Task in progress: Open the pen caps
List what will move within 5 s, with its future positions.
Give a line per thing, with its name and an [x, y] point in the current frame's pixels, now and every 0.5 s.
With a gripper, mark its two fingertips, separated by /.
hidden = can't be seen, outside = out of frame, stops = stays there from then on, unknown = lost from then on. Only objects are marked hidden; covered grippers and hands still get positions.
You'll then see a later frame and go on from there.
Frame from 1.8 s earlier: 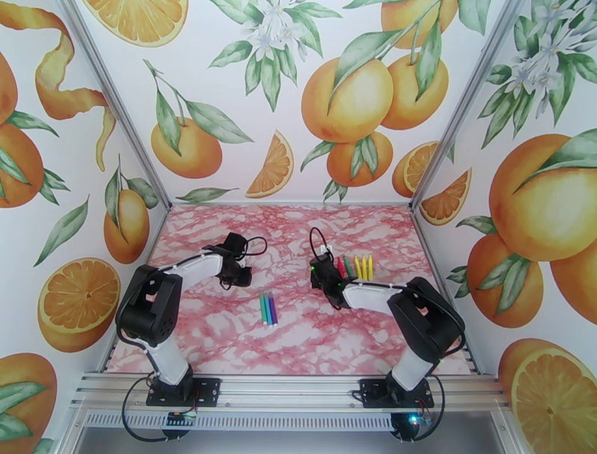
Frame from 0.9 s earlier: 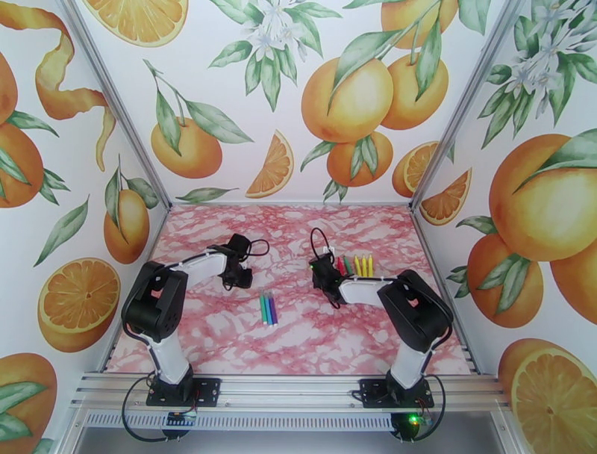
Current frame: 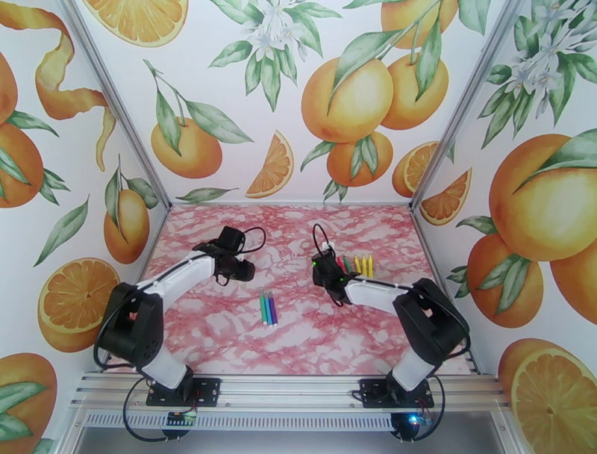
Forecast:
purple pen: [272, 308] [272, 308] [272, 308] [272, 308] [272, 308] [273, 308] [276, 305] [282, 298] [280, 287] stops
left gripper: [248, 279]/[253, 275] [243, 279]/[245, 270] [234, 282]/[235, 272] [234, 283]/[235, 272] [235, 283]/[235, 272] [237, 281]/[238, 271] [243, 280]/[243, 270] [254, 278]/[254, 268] [270, 273]/[268, 263] [274, 271]/[273, 261] [276, 270]/[274, 261]
right gripper: [315, 277]/[326, 276] [289, 288]/[298, 283] [271, 306]/[279, 302] [270, 310]/[279, 306] [270, 313]/[279, 311] [273, 315]/[279, 313] [275, 313]/[280, 312] [282, 307]/[286, 306] [279, 295]/[285, 293] [277, 292]/[283, 290] [276, 291]/[282, 289]

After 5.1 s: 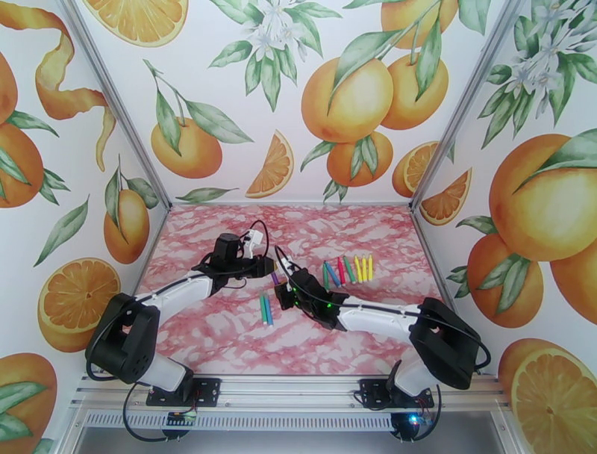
purple pen: [277, 284] [279, 283] [280, 284] [284, 286] [291, 287] [299, 281] [303, 272] hidden hidden hidden hidden
left gripper: [276, 270]/[274, 261] [278, 268]/[277, 264] [279, 267]/[278, 264] [280, 258]/[279, 255] [271, 258]/[270, 255] [260, 266]/[261, 263] [254, 278]/[256, 276] [254, 282]/[257, 281] stops
right gripper: [276, 291]/[282, 289] [276, 289]/[282, 287] [277, 288]/[283, 286] [281, 291]/[287, 289] [288, 292]/[294, 290] [296, 287]/[301, 285] [303, 279]/[308, 277] [308, 279]/[313, 279] [312, 280]/[317, 279] stops

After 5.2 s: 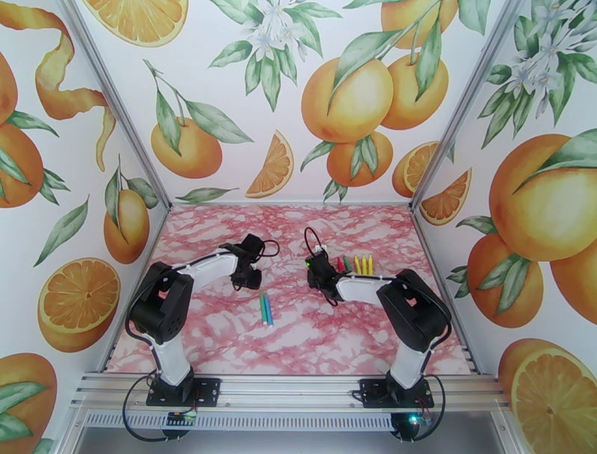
blue pen: [268, 308] [268, 308] [268, 308] [268, 308] [268, 308] [268, 308] [268, 308] hidden hidden hidden [282, 287]
left gripper: [253, 287]/[259, 284] [258, 279]/[264, 275] [256, 280]/[259, 273] [242, 278]/[243, 268] [235, 277]/[237, 267] [233, 277]/[235, 266] [235, 277]/[237, 266] [237, 276]/[238, 265] [239, 275]/[240, 264] [243, 274]/[244, 264] [253, 268]/[252, 258]
right gripper: [312, 280]/[321, 279] [312, 279]/[322, 278] [301, 275]/[311, 271] [282, 291]/[291, 287] [267, 306]/[276, 301] [263, 315]/[272, 311] [263, 318]/[272, 315] [266, 318]/[272, 316] [267, 317]/[273, 316] [273, 312]/[278, 310] [279, 300]/[285, 298]

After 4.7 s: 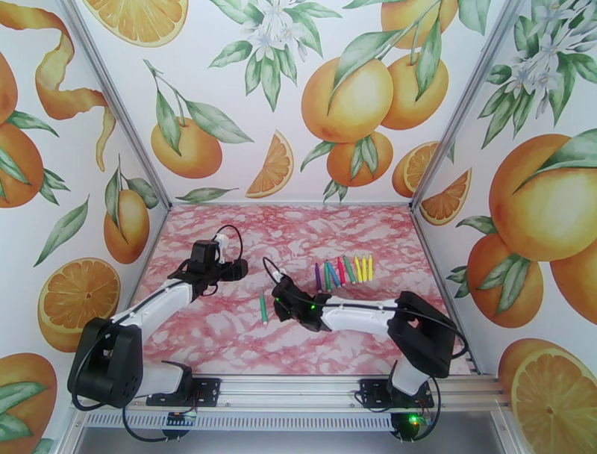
left gripper: [245, 274]/[246, 263] [258, 264]/[257, 255] [269, 265]/[267, 257] [277, 266]/[275, 258] [276, 265]/[274, 259] [275, 264]/[274, 260] [274, 263]/[273, 261] [274, 263]/[273, 261] [275, 263]/[274, 260] [268, 259]/[267, 256] [260, 256]/[259, 253]
right gripper: [276, 308]/[282, 306] [281, 294]/[286, 292] [279, 291]/[285, 289] [278, 288]/[283, 287] [276, 288]/[281, 286] [275, 288]/[280, 287] [273, 287]/[279, 285] [274, 287]/[280, 285] [275, 286]/[281, 284] [280, 286]/[286, 284] [285, 287]/[291, 285]

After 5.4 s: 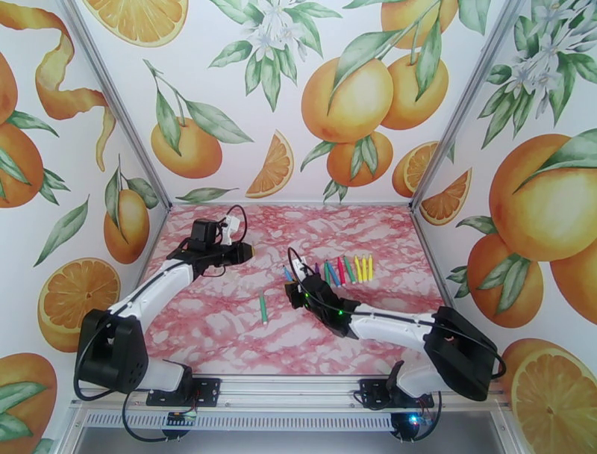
blue pen: [290, 281] hidden hidden hidden hidden hidden hidden [312, 278] stops
left gripper: [254, 253]/[253, 250] [254, 268]/[254, 265] [254, 282]/[256, 279] [256, 286]/[257, 283] [256, 286]/[258, 284] [257, 287]/[259, 285] [257, 289]/[260, 287] [256, 290]/[262, 286] [255, 287]/[261, 283] [249, 284]/[255, 279] [237, 285]/[241, 277]
right gripper: [289, 287]/[295, 285] [294, 283]/[299, 282] [299, 282]/[304, 281] [303, 282]/[308, 281] [304, 283]/[310, 282] [304, 282]/[312, 281] [304, 280]/[314, 279] [304, 280]/[314, 279] [296, 288]/[306, 286] [279, 302]/[288, 299] [265, 309]/[274, 306]

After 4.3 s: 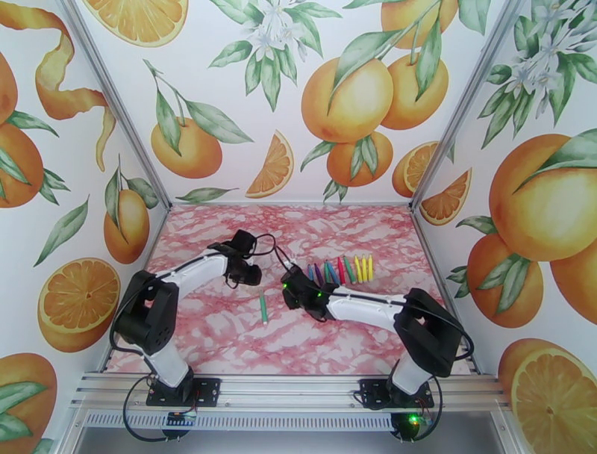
green pen: [263, 308] [263, 308] [263, 308] [263, 308] [263, 308] hidden [276, 291] [273, 286] [270, 290] [267, 296] [262, 304]
left gripper: [254, 284]/[260, 279] [242, 284]/[246, 277] [230, 285]/[232, 276] [232, 286]/[233, 276] [231, 285]/[232, 275] [236, 283]/[236, 273] [248, 279]/[247, 269] [260, 275]/[258, 264] [263, 273]/[261, 263] [264, 272]/[262, 263] [260, 277]/[260, 268]
right gripper: [285, 299]/[294, 296] [271, 306]/[280, 303] [257, 313]/[266, 310] [258, 315]/[268, 312] [261, 313]/[267, 311] [272, 308]/[278, 306] [275, 298]/[281, 296] [272, 291]/[278, 288] [270, 290]/[276, 286] [268, 290]/[275, 285] [264, 299]/[271, 294]

